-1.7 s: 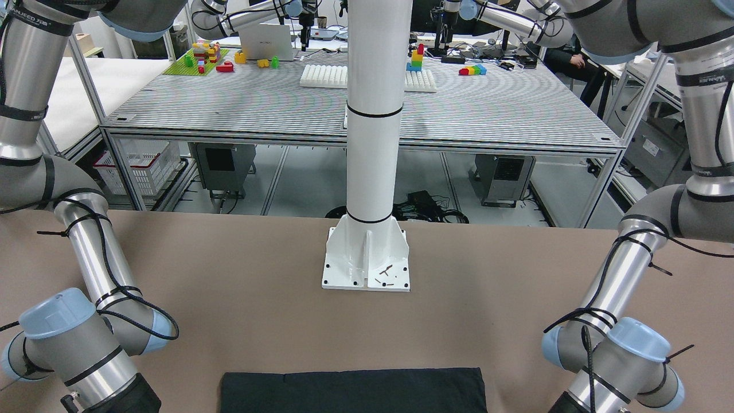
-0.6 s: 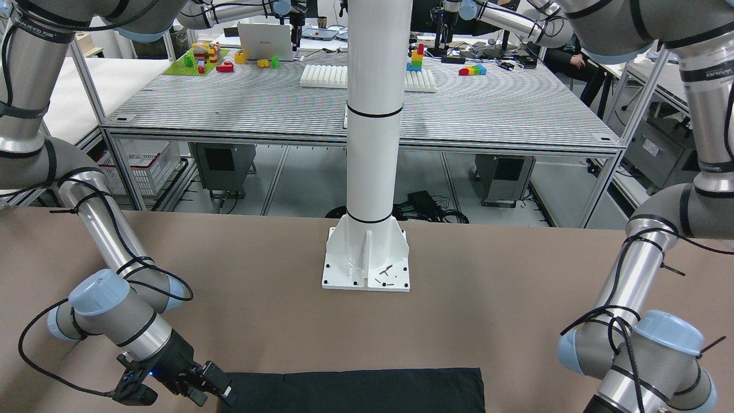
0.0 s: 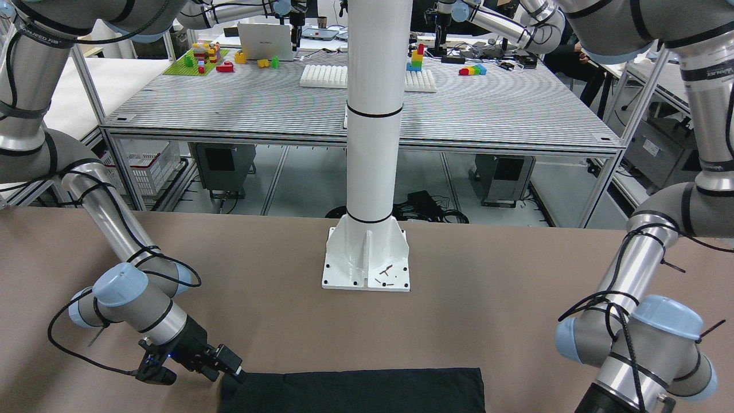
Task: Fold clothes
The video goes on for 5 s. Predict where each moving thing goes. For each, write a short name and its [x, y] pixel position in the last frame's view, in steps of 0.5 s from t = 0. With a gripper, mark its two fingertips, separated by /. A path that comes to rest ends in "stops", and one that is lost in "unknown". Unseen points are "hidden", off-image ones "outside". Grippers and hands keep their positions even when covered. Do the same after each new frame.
black garment: [353, 391] [353, 391] [353, 391] [353, 391] [354, 391] [354, 391] [352, 381] [348, 368] stops
left gripper: [243, 377]/[216, 379] [245, 376]/[217, 377] [246, 375]/[218, 376] [248, 374]/[219, 375] [248, 370]/[230, 371] [249, 365]/[242, 366] [277, 331]/[273, 333] [312, 288]/[310, 292] [303, 293]/[289, 301] [288, 304]/[261, 316] [263, 337]/[236, 350]

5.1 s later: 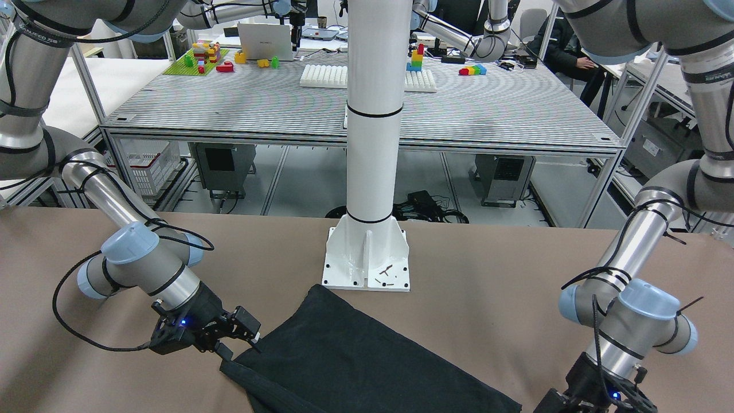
left gripper: [258, 344]/[231, 357] [254, 348]/[225, 362] [249, 351]/[219, 367] [245, 354]/[214, 372] [245, 354]/[214, 372] [244, 354]/[214, 372] [244, 354]/[214, 373] [244, 357]/[213, 373] [245, 364]/[211, 375] stops
right gripper: outside outside outside [507, 401]/[535, 411] [500, 400]/[527, 411] [499, 403]/[518, 411] [497, 406]/[508, 412] [497, 408]/[502, 412] outside outside outside

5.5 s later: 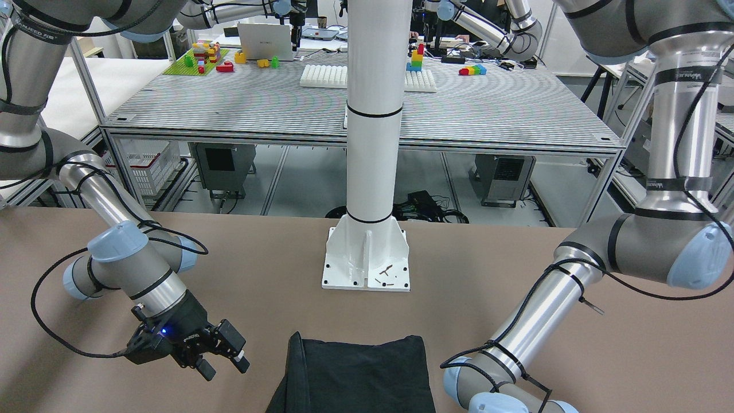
left gripper: [245, 369]/[211, 379] [254, 374]/[211, 388] [286, 394]/[233, 401] [313, 411]/[252, 412] outside outside outside outside outside outside outside

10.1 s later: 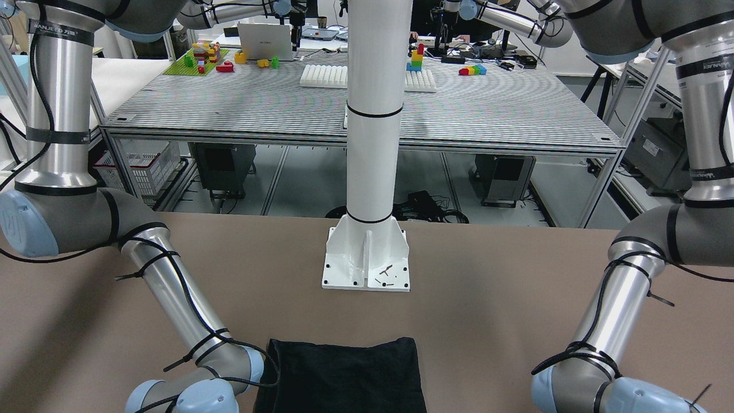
left gripper: outside outside outside [324, 408]/[290, 411] [312, 396]/[277, 402] [300, 384]/[264, 393] [301, 369]/[267, 378] [307, 353]/[273, 360] [311, 349]/[278, 354] [314, 348]/[282, 350] [320, 351]/[297, 352]

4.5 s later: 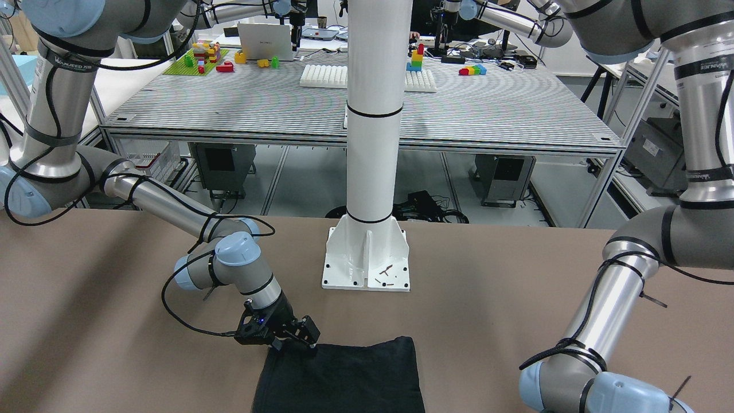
black garment: [339, 377] [347, 379] [355, 381] [361, 382] [361, 380] [361, 379] [359, 379] [358, 379] [356, 378] [351, 371] [345, 363]
left gripper: [314, 348]/[282, 350] [320, 351]/[297, 352] [326, 354]/[312, 355] [330, 356]/[325, 356] [330, 351]/[325, 351] [330, 348]/[325, 348] [329, 348]/[324, 348] [328, 348]/[323, 348] [327, 345]/[322, 345] [325, 327]/[321, 328] [324, 309]/[319, 310]
right gripper: outside outside outside outside outside [442, 377]/[471, 388] [429, 366]/[455, 378] [416, 355]/[440, 369] [405, 345]/[426, 359] [404, 334]/[419, 345] [403, 323]/[412, 331]

